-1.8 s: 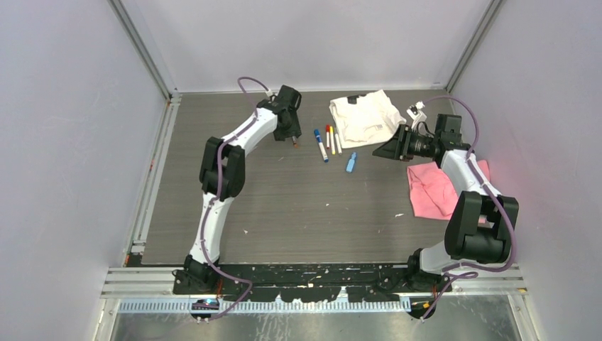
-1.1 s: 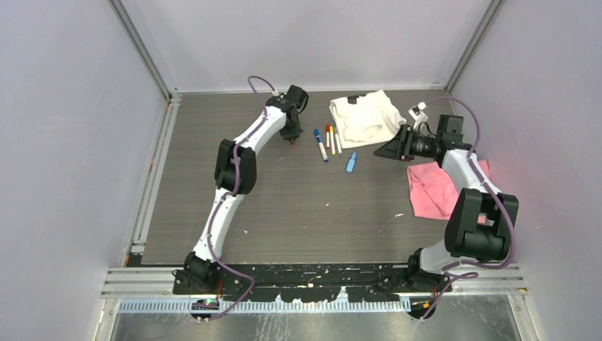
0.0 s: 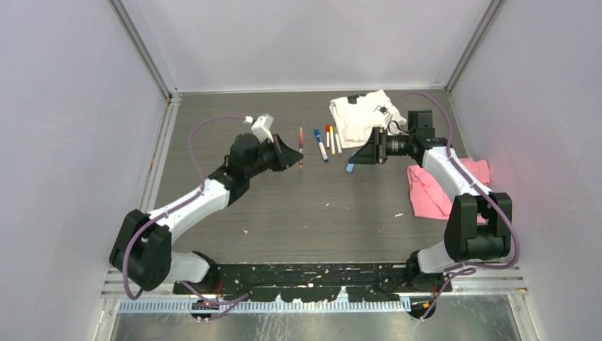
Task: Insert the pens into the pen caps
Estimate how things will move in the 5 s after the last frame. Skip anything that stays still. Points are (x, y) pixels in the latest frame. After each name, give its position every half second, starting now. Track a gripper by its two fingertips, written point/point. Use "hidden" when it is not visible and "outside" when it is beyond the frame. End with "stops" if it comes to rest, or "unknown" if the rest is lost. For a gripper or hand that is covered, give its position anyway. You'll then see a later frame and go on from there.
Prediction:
orange pen: (301, 148) (312, 146) (322, 145) (322, 144) (323, 149) (323, 156) (323, 163) (322, 161) (320, 158) (319, 154) (318, 151)
robot's left gripper: (300, 155)/(301, 155) (317, 150)/(318, 150) (323, 152)/(323, 152) (325, 148)/(325, 148) (299, 155)/(309, 156) (301, 144)/(307, 141) (310, 146)/(314, 142) (319, 144)/(319, 144) (305, 135)/(305, 134) stops
robot's right gripper: (348, 161)/(351, 160) (325, 138)/(327, 137) (320, 136)/(321, 136) (316, 137)/(316, 137) (317, 146)/(317, 146) (317, 154)/(317, 154) (315, 157)/(315, 157) (316, 159)/(316, 159) (314, 166)/(314, 165) (310, 162)/(311, 162) (309, 159)/(309, 159)

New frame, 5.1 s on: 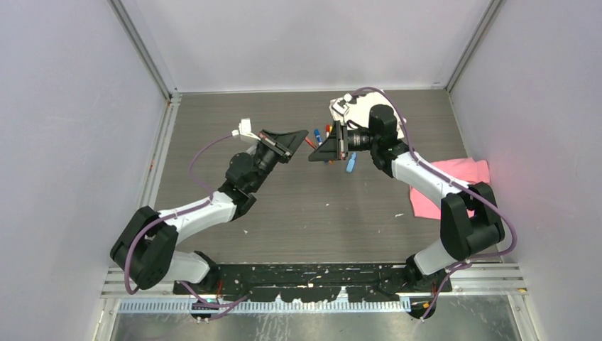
orange pen: (318, 151) (325, 151) (332, 152) (336, 153) (337, 154) (337, 154) (337, 154) (339, 157) (342, 161) (348, 161) (351, 161)
clear pen cap: (252, 149) hidden hidden (252, 149) (252, 149) (252, 149) hidden hidden (280, 206) hidden (277, 196)
robot's left gripper: (305, 131)/(305, 131) (291, 138)/(294, 133) (248, 152)/(260, 149) (240, 149)/(253, 149) (244, 140)/(251, 142) (250, 144)/(257, 147) (251, 149)/(255, 151) (260, 164)/(261, 165) (277, 208)/(278, 209) (276, 203)/(277, 208) (275, 179)/(281, 189)
robot's right gripper: (308, 159)/(309, 159) (312, 164)/(313, 164) (325, 162)/(326, 162) (330, 163)/(330, 163) (330, 163)/(330, 163) (330, 163)/(330, 164) (330, 163)/(331, 164) (332, 164)/(332, 164) (338, 172)/(339, 172) (344, 171)/(345, 170) (346, 171)/(346, 170)

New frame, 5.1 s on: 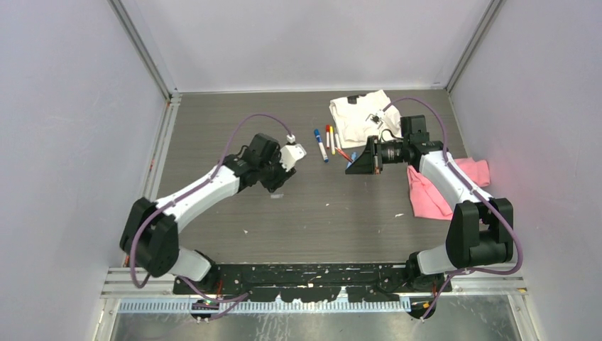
orange pen: (352, 161) (353, 161) (353, 161) (354, 160) (355, 160) (356, 159) (357, 159) (357, 161) (338, 176) (318, 197) (306, 203)
robot's left gripper: (276, 176)/(282, 184) (273, 201)/(277, 200) (270, 197)/(275, 185) (275, 198)/(277, 190) (273, 199)/(275, 192) (275, 195)/(276, 192) (273, 194)/(276, 191) (276, 196)/(279, 192) (278, 195)/(280, 193) stops
robot's right gripper: (346, 171)/(347, 170) (346, 172)/(347, 171) (347, 171)/(347, 170) (348, 170)/(349, 170) (349, 170)/(349, 169) (349, 170)/(350, 169) (351, 170)/(351, 169) (350, 172)/(351, 171) (335, 187)/(336, 186) (314, 210)/(315, 209) (302, 213)/(303, 213)

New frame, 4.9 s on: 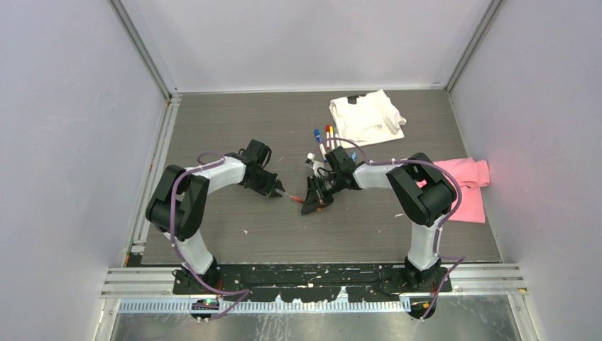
orange pen: (306, 203) (305, 203) (303, 202) (302, 202) (301, 202) (300, 202) (300, 202) (296, 202) stops
robot's right gripper: (302, 213)/(304, 213) (300, 212)/(302, 212) (299, 211)/(300, 212) (296, 211)/(297, 211) (294, 211)/(295, 211) (295, 211)/(296, 211) (296, 212)/(298, 212) (291, 212)/(292, 211) stops

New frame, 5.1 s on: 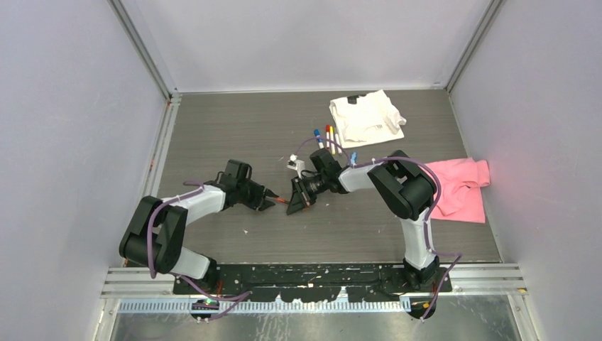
orange pen: (292, 203) (292, 203) (292, 203) (296, 197) (304, 171) (306, 166) (306, 166) (306, 167) (310, 174) (316, 184) (323, 194)
clear pen cap: (272, 197) (272, 197) (272, 195) (275, 187) (283, 156) (287, 151) (287, 151) (287, 151) (293, 159) (302, 168) (312, 177)
robot's left gripper: (274, 203)/(277, 196) (272, 204)/(275, 195) (270, 200)/(275, 185) (260, 186)/(270, 167) (260, 157)/(267, 146) (276, 150)/(282, 143) (284, 145)/(288, 139) (289, 144)/(289, 144) (296, 155)/(297, 154) (309, 163)/(310, 162) (318, 174)/(319, 173)
robot's right gripper: (288, 212)/(289, 212) (287, 212)/(288, 211) (287, 213)/(288, 212) (290, 205)/(291, 204) (296, 180)/(297, 179) (296, 174)/(296, 173) (296, 174)/(296, 173) (295, 175)/(296, 174) (302, 182)/(302, 182) (309, 192)/(311, 191) (317, 203)/(318, 201)

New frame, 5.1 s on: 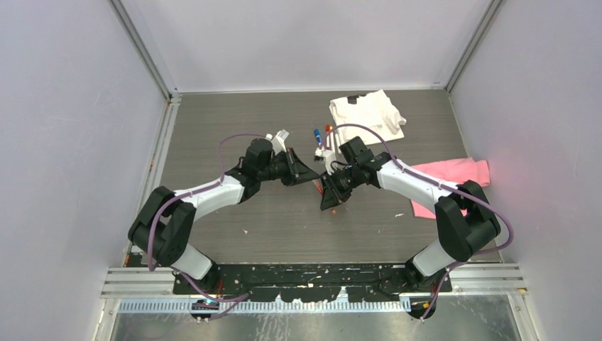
robot's left gripper: (318, 179)/(319, 179) (315, 172)/(316, 171) (313, 168)/(315, 168) (315, 175)/(316, 175) (310, 178)/(311, 179) (309, 183)/(310, 184) (308, 186)/(310, 186) (308, 187)/(310, 188) (305, 189)/(307, 190) (314, 185)/(316, 185) (311, 186)/(312, 185)
robot's right gripper: (321, 206)/(323, 204) (315, 200)/(316, 198) (312, 196)/(313, 194) (314, 197)/(315, 194) (308, 196)/(310, 192) (308, 198)/(311, 192) (308, 200)/(312, 191) (310, 200)/(313, 189) (311, 201)/(311, 199) (316, 200)/(316, 198) (318, 201)/(318, 199)

